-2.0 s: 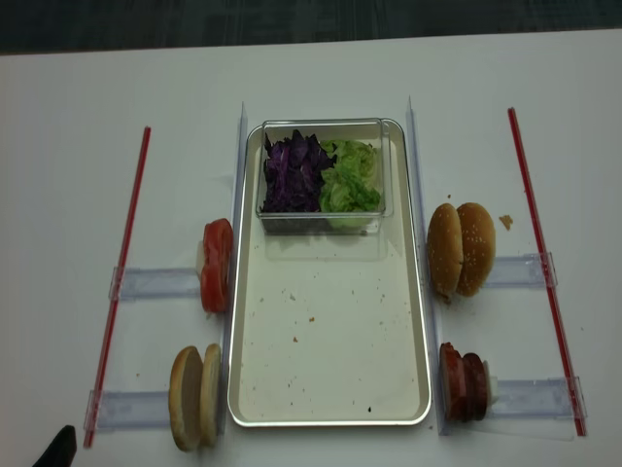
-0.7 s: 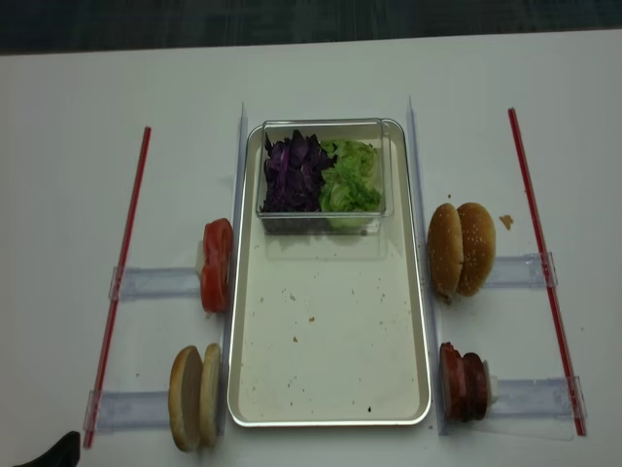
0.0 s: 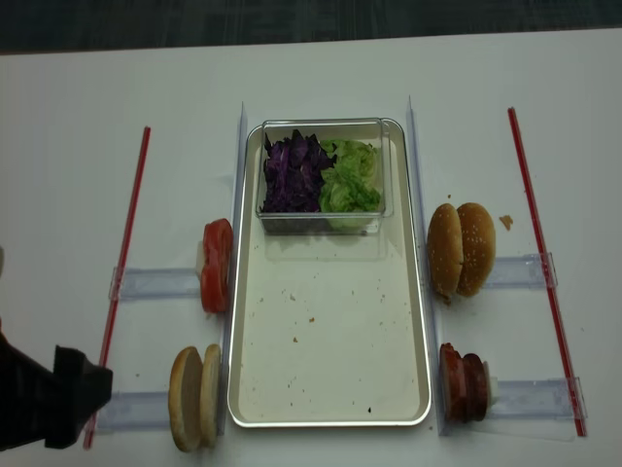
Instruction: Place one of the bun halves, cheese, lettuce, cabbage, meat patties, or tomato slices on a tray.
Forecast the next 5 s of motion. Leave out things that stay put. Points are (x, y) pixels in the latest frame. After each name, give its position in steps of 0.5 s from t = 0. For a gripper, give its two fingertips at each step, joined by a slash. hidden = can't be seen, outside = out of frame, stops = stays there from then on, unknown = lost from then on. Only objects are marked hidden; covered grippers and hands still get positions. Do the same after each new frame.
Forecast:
black robot gripper: (76, 391)/(110, 381) (70, 397)/(125, 397) (64, 401)/(124, 401) (66, 401)/(131, 398) (74, 395)/(140, 390) (110, 411)/(173, 413) (147, 426)/(207, 436) (177, 422)/(237, 433) (182, 400)/(245, 410) (185, 394)/(250, 402) (189, 386)/(254, 394)

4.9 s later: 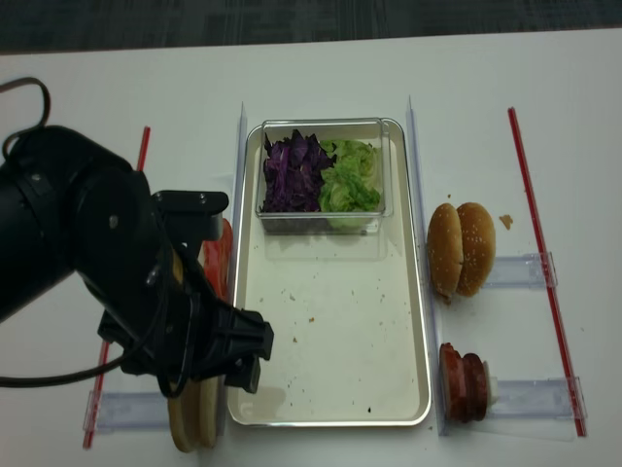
black robot gripper: (189, 385)/(254, 393) (192, 387)/(257, 395) (196, 389)/(260, 398) (197, 392)/(259, 400) (198, 397)/(252, 404) (198, 399)/(249, 406) (200, 402)/(241, 410) (199, 401)/(226, 408) (196, 399)/(214, 406) stops

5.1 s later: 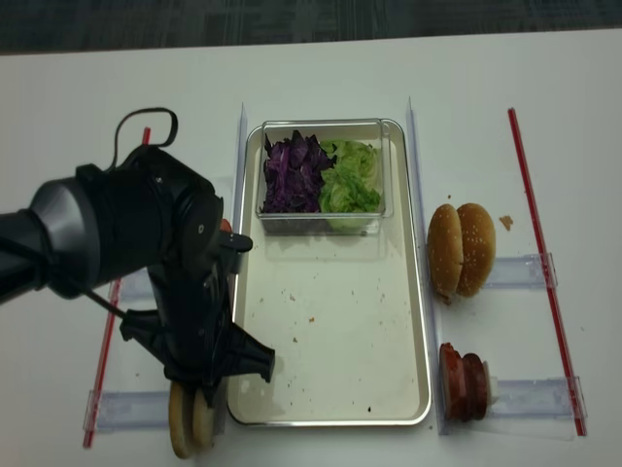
pale thin bun half: (205, 398) (206, 385) (216, 366) (227, 347) (239, 335) (258, 343) (278, 320) (297, 297) (313, 308) (325, 325) (326, 327)
golden plain bun half: (186, 406) (192, 406) (198, 402) (204, 398) (209, 396) (214, 398) stops
black robot gripper: (194, 399)/(211, 407) (197, 385)/(213, 390) (206, 366)/(222, 373) (215, 348)/(231, 355) (226, 337)/(242, 344) (245, 346)/(260, 353) (264, 325)/(278, 328) (284, 305)/(295, 303) (298, 315)/(310, 313) (309, 329)/(322, 328) (310, 331)/(324, 331)

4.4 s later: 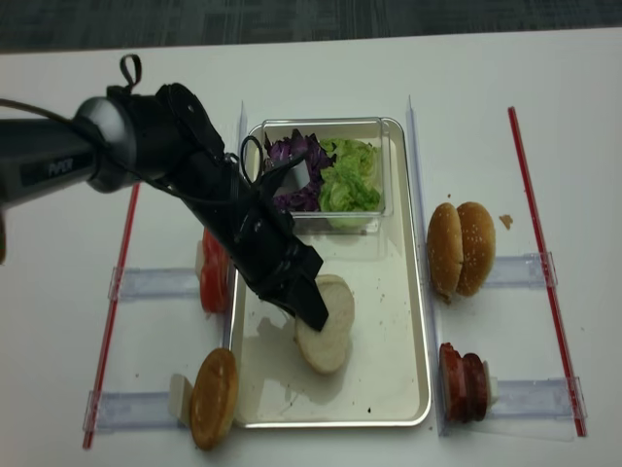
pale thin bun half: (325, 324) (326, 327) (327, 330) (328, 333) (338, 343) (343, 354) stops
black robot gripper: (309, 329)/(322, 328) (310, 330)/(323, 330) (311, 332)/(325, 332) (312, 334)/(326, 335) (307, 328)/(327, 332) (300, 328)/(319, 334) (300, 319)/(321, 325) (287, 323)/(308, 332) (277, 301)/(300, 315) (259, 263)/(284, 280) (238, 233)/(266, 250)

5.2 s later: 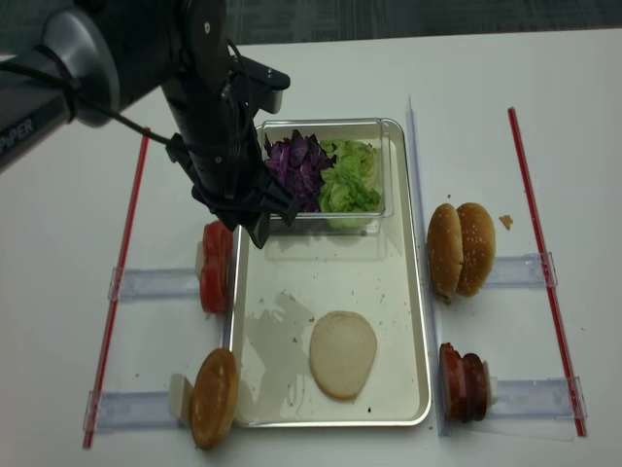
black robot gripper: (231, 232)/(260, 247) (194, 218)/(225, 231) (157, 204)/(189, 214) (125, 191)/(158, 199) (112, 178)/(146, 185) (89, 153)/(125, 157) (52, 110)/(92, 112) (13, 107)/(60, 92) (7, 219)/(54, 201) (5, 346)/(51, 326) (30, 428)/(73, 409)

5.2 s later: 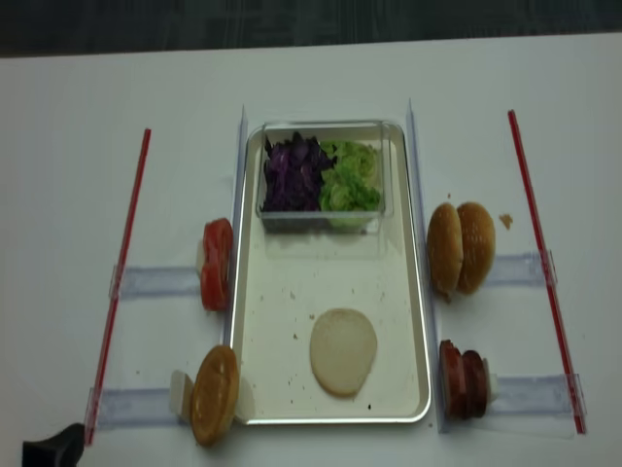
black robot gripper: (39, 444)/(81, 425) (40, 451)/(81, 431) (41, 458)/(82, 437) (43, 460)/(83, 438) (45, 461)/(85, 439) (48, 457)/(88, 433) (52, 447)/(92, 422) (52, 446)/(92, 422) (66, 422)/(75, 419) (60, 422)/(69, 420) (60, 423)/(68, 421)

